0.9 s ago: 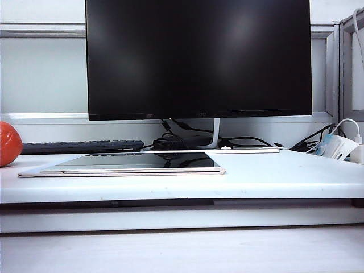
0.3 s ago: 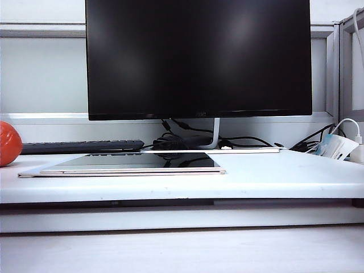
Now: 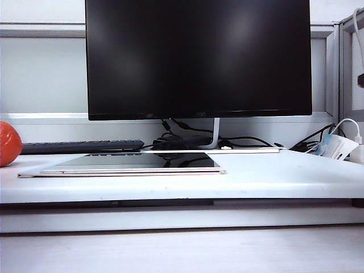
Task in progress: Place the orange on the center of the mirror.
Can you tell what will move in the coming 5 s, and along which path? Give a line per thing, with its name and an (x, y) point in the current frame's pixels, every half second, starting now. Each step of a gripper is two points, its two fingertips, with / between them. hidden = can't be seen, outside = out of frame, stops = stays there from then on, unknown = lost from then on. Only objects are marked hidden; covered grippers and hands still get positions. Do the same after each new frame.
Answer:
orange: (1, 144) (1, 144) (1, 144) (1, 143) (66, 96) (129, 123) (139, 138) (138, 138) stops
robot's left gripper: outside outside outside outside/(28, 137) (57, 116)/(78, 100) (142, 128)/(164, 122) (144, 146)/(166, 140) (140, 149)/(167, 142) (140, 119)/(169, 109) (122, 26)/(123, 26) outside

